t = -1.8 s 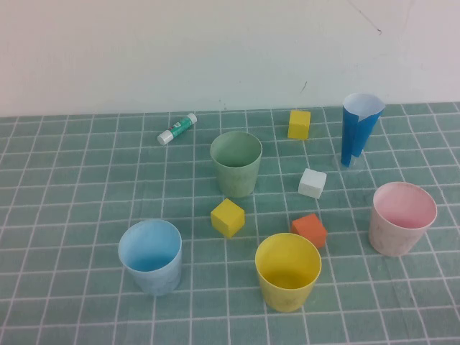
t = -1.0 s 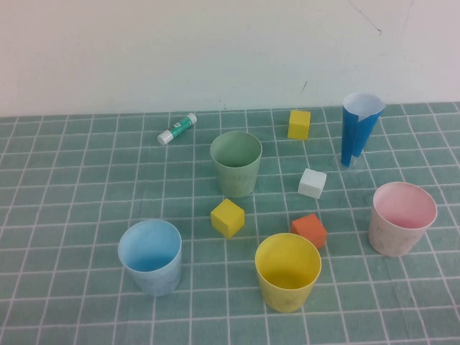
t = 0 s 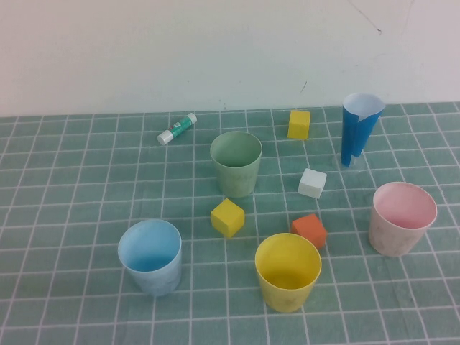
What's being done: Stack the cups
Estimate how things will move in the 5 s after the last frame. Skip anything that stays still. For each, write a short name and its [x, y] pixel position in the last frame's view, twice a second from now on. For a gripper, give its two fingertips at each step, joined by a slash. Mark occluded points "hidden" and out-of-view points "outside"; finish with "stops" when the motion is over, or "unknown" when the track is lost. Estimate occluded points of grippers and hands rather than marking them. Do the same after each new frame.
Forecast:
light blue cup: [151, 257] [151, 257] [151, 257] [151, 257] [151, 257] [151, 257] [156, 258] [187, 166] [225, 111] [233, 133] [231, 149]
robot's left gripper: outside outside outside [77, 173]/[77, 173] [125, 227]/[132, 231] [108, 217]/[149, 237] [130, 242]/[151, 249] [159, 186]/[160, 186] [217, 91]/[218, 91] [219, 120]/[220, 120] [205, 108]/[221, 111]

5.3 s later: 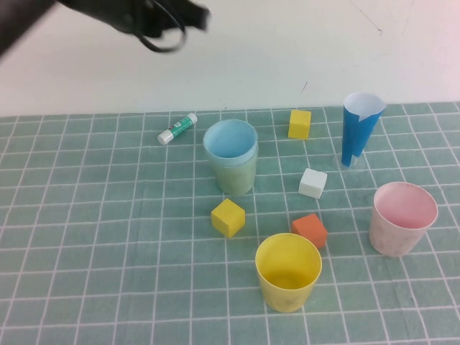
light blue cup: [231, 154] [234, 152] [235, 154] [235, 154] [235, 154] [235, 154] [235, 154] [235, 154] [235, 154] [237, 149] [241, 123]
green cup: [233, 162] [234, 161] [235, 162] [235, 162] [235, 162] [235, 162] [235, 162] [235, 162] [235, 163] [237, 158] [237, 131]
pink cup: [402, 218] [402, 218] [402, 218] [411, 224] [360, 201] [297, 234] [295, 259] [287, 265] stops
robot's left gripper: [162, 17]/[166, 17] [86, 75]/[89, 76] [65, 181]/[68, 182] [65, 197]/[68, 198] [64, 198]/[67, 199] [63, 199]/[66, 200] [63, 200]/[66, 201] [63, 200]/[66, 201] [65, 196]/[68, 197] stops
robot's right gripper: outside [443, 198]/[443, 198] [422, 196]/[431, 183] [410, 220]/[414, 216] [343, 183]/[343, 181] [289, 217]/[289, 214] [285, 229]/[287, 217] [260, 159]/[271, 133] [250, 109]/[278, 83] [239, 153]/[261, 138] [246, 131]/[249, 129]

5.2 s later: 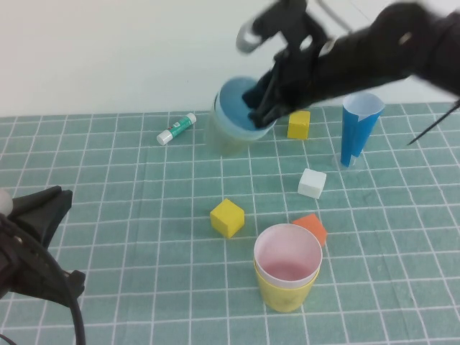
light blue cup: [242, 113] [303, 189] [304, 231] [294, 252] [292, 253] stops
green cup: [237, 121] [299, 199] [301, 240] [292, 260] stops
robot's left gripper: [65, 196]/[68, 197] [67, 197]/[69, 198] [66, 196]/[69, 198] [66, 196]/[69, 197] [68, 194]/[70, 195] [71, 191]/[72, 192] [79, 205]/[79, 205] [79, 205]/[79, 205] [31, 261]/[31, 262] outside outside
robot's right gripper: [248, 99]/[251, 96] [306, 168]/[307, 164] [302, 202]/[303, 199] [288, 225]/[292, 209] [420, 119]/[420, 117] outside outside outside stops

